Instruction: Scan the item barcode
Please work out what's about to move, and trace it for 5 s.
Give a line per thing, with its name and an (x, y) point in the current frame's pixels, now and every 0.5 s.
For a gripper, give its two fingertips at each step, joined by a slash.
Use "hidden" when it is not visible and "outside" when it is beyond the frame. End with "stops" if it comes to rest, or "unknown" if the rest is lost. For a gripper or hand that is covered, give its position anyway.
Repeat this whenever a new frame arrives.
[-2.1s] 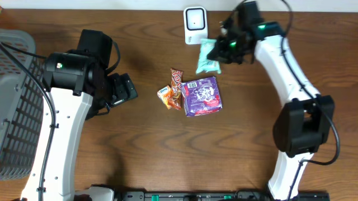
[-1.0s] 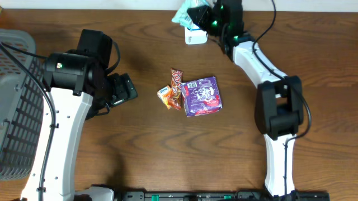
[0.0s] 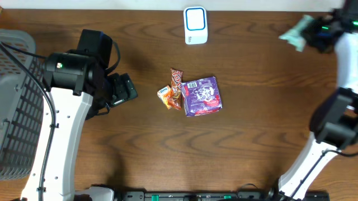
purple and pink packet: (201, 97) (201, 97) (201, 97) (201, 97) (203, 98) (204, 99) (225, 81) (250, 74) (239, 79) (227, 81) (220, 83)
robot's right gripper: (306, 33)/(306, 33) outside (330, 66)/(342, 83) (246, 56)/(255, 67) (211, 86)/(226, 89) (213, 100)/(213, 100) (236, 77)/(236, 77) (262, 75)/(262, 75) (218, 75)/(243, 73) (224, 58)/(253, 58) (222, 76)/(242, 79)

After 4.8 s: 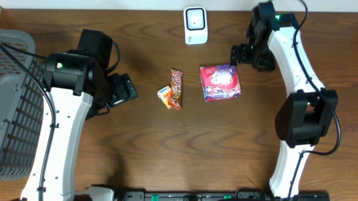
purple and pink packet: (220, 82) (219, 80) (207, 34) (204, 18) (226, 25) (303, 51) (329, 76) (331, 80) (332, 84) (336, 84) (338, 85)
robot's right gripper: (231, 66)/(256, 70) (226, 85)/(227, 85) (212, 24)/(212, 24) (193, 17)/(193, 17) (236, 28)/(236, 28) (330, 54)/(330, 55) outside (330, 65)/(330, 65) (311, 74)/(311, 74) (331, 87)/(331, 87) (331, 66)/(331, 66)

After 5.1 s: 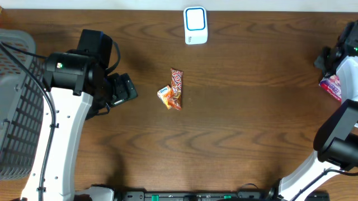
purple and pink packet: (338, 85) (345, 85) (352, 85) stops
red-orange candy bar: (176, 89) (176, 89) (176, 89) (176, 89) (176, 89) (177, 84) (179, 77) (179, 68) (176, 69) (184, 55) (201, 31)
robot's right gripper: (329, 61)/(329, 61) (332, 76)/(332, 76) (327, 73)/(331, 75) (244, 46)/(260, 53) (183, 68)/(206, 68) (170, 87)/(182, 87) (176, 83)/(176, 83) (175, 65)/(175, 65) (171, 71)/(171, 71) (176, 63)/(176, 63) (205, 18)/(205, 18)

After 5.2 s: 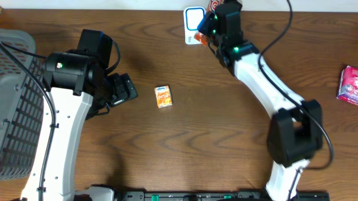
red-orange candy bar: (208, 21) (200, 21) (249, 23) (331, 61) (330, 77) (329, 83) stops
small orange packet: (163, 97) (163, 97) (163, 97) (163, 97) (163, 97) (163, 97) (163, 97) (164, 97) (167, 96) (169, 94) (173, 95)
robot's right gripper: (205, 15)/(205, 15) (199, 21)/(199, 21) (254, 23)/(254, 23) (339, 58)/(347, 60) (326, 64)/(342, 72) (266, 44)/(280, 52) (182, 71)/(204, 71) (160, 93)/(183, 91) (167, 97)/(167, 97) (174, 90)/(174, 90) (172, 93)/(172, 93)

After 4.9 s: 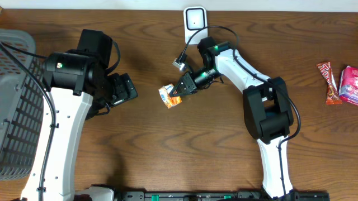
small orange packet: (170, 96) (180, 92) hidden hidden hidden hidden (340, 69) (338, 72) (338, 71) hidden (338, 71)
robot's right gripper: (171, 95)/(171, 95) (194, 56)/(194, 56) (204, 15)/(204, 15) (206, 17)/(206, 17) (268, 19)/(268, 19) (345, 60)/(345, 60) (354, 61)/(356, 62) (338, 63)/(357, 70) (322, 54)/(354, 68) (268, 106)/(303, 107) (265, 129)/(298, 137)

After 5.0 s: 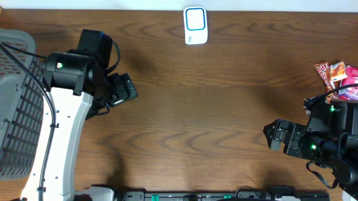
robot's right gripper: (265, 129)/(298, 137) (266, 129)/(299, 137) (255, 119)/(286, 112) (240, 120)/(271, 103) (243, 117)/(275, 106) (255, 114)/(285, 113) stops

